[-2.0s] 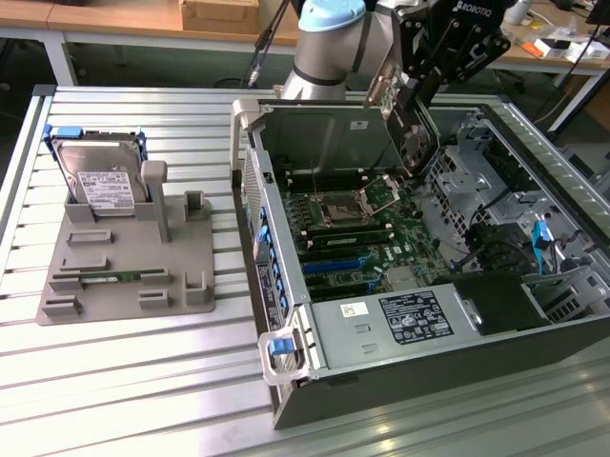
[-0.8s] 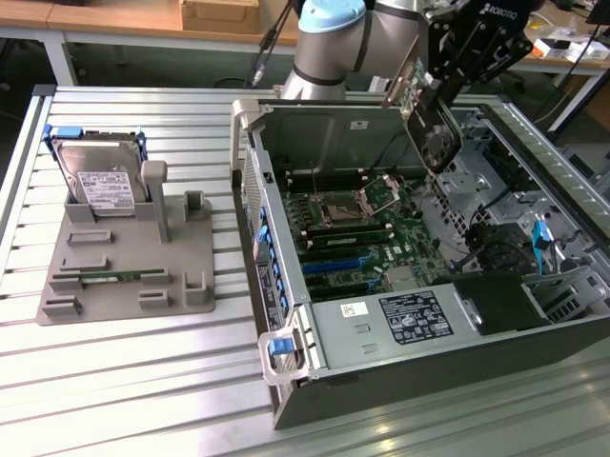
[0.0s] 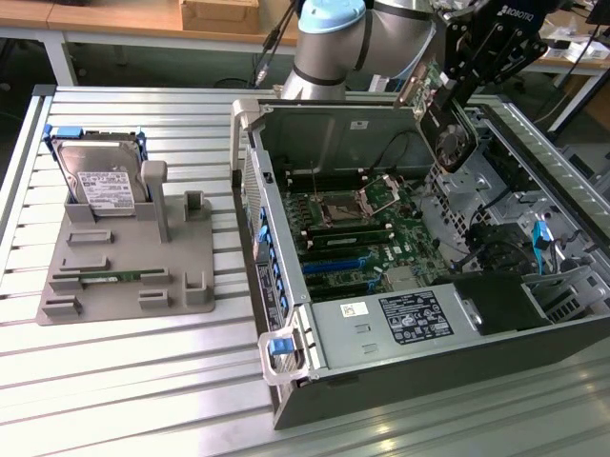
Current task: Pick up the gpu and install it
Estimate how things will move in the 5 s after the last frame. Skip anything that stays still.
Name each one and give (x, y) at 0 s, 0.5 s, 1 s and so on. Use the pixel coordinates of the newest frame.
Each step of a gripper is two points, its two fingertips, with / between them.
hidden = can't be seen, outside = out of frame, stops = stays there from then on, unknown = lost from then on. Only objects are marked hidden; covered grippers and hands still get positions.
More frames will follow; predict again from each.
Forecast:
graphics card: (441, 118) (441, 118) (441, 119) (441, 121) (442, 123) (443, 125) (444, 127) (446, 128) (447, 129) stops
gripper: (453, 107)/(442, 105) (453, 107)/(442, 105) (453, 107)/(442, 105) (454, 108)/(444, 108) (455, 109)/(447, 111) (455, 111)/(450, 114) (456, 112)/(453, 116) (457, 113)/(455, 118) (458, 115)/(459, 121) (460, 116)/(463, 123) (461, 117)/(465, 124)

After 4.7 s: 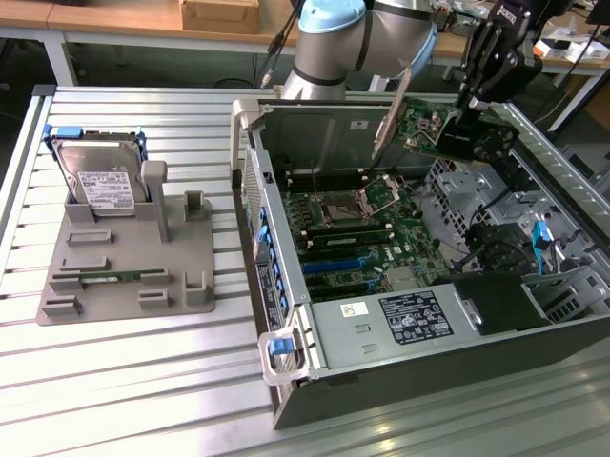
graphics card: (450, 130) (452, 132) (453, 133) (455, 135) (454, 134) (448, 129) (443, 132) (438, 137) (436, 141) (435, 144) (433, 148)
gripper: (460, 116)/(464, 123) (461, 117)/(466, 124) (462, 118)/(470, 125) (464, 119)/(473, 126) (463, 118)/(473, 125) (458, 114)/(465, 122) (451, 107)/(458, 115) (447, 123)/(453, 132) (445, 125)/(451, 134) (443, 129)/(449, 137) (440, 134)/(446, 143)

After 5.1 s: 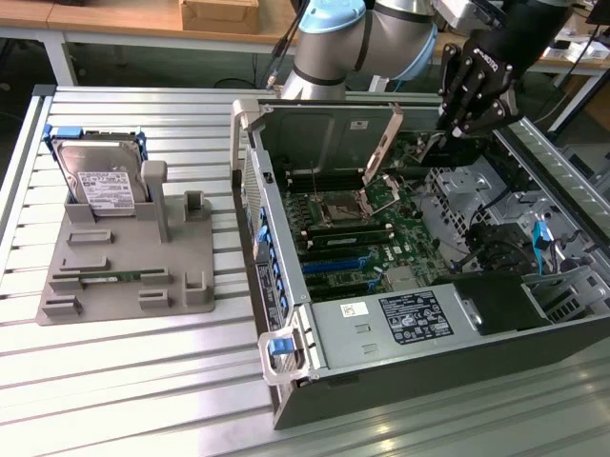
graphics card: (433, 149) (431, 151) (430, 155) (428, 159) (424, 164) (421, 170) (417, 175) (414, 181) (411, 184) (408, 189) (406, 196)
gripper: (440, 136)/(446, 144) (438, 140)/(444, 149) (437, 143)/(443, 152) (436, 147)/(442, 155) (432, 152)/(438, 161) (428, 158)/(434, 167) (424, 165)/(429, 174) (420, 170)/(425, 179) (417, 173)/(422, 182) (415, 178)/(421, 187) (414, 184)/(420, 194)

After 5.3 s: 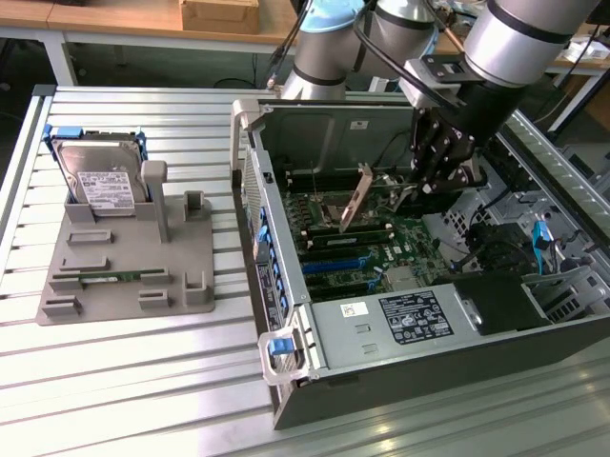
graphics card: (405, 200) (401, 203) (397, 205) (393, 208) (390, 211) (388, 213) (387, 215) (385, 218) (382, 221) (379, 224) (376, 227)
gripper: (413, 189)/(418, 198) (405, 194)/(410, 203) (400, 197)/(405, 206) (400, 199)/(404, 209) (398, 202)/(402, 211) (397, 205)/(401, 214) (396, 206)/(400, 216) (394, 208)/(399, 218) (390, 213)/(395, 223) (387, 216)/(392, 226) (385, 218)/(390, 227)

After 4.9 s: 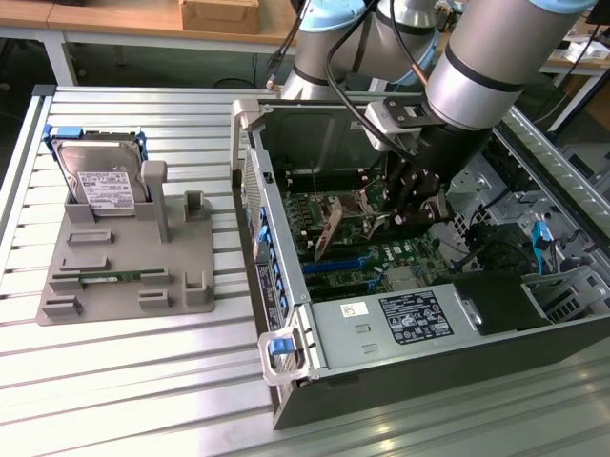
graphics card: (376, 227) (374, 227) (371, 228) (367, 229) (363, 230) (359, 230) (355, 230) (352, 230) (350, 231) (348, 233) (346, 235)
gripper: (386, 217)/(391, 227) (382, 219)/(387, 229) (380, 219)/(385, 229) (376, 220)/(381, 230) (373, 221)/(377, 231) (370, 221)/(375, 232) (365, 222)/(370, 232) (363, 220)/(368, 230) (360, 222)/(364, 232) (358, 224)/(362, 234) (357, 226)/(361, 236)

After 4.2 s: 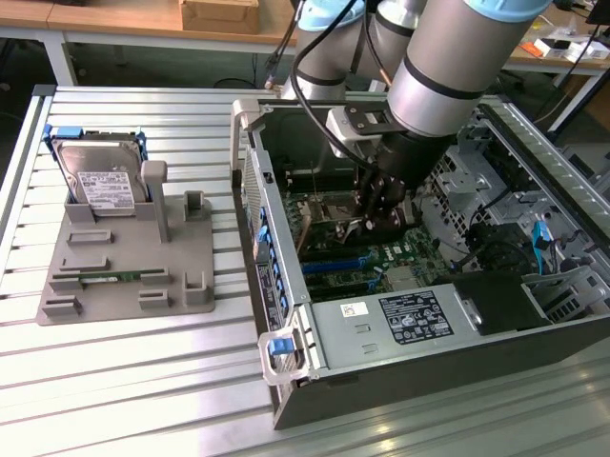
graphics card: (349, 231) (347, 233) (345, 236) (343, 238) (340, 240) (337, 242) (336, 244) (335, 245) stops
gripper: (359, 222)/(363, 232) (357, 225)/(362, 235) (356, 228)/(360, 238) (354, 229)/(358, 239) (351, 231)/(355, 241) (347, 233)/(351, 243) (343, 235)/(347, 245) (340, 236)/(344, 246) (340, 237)/(344, 247) (341, 239)/(345, 249) (343, 244)/(346, 254)

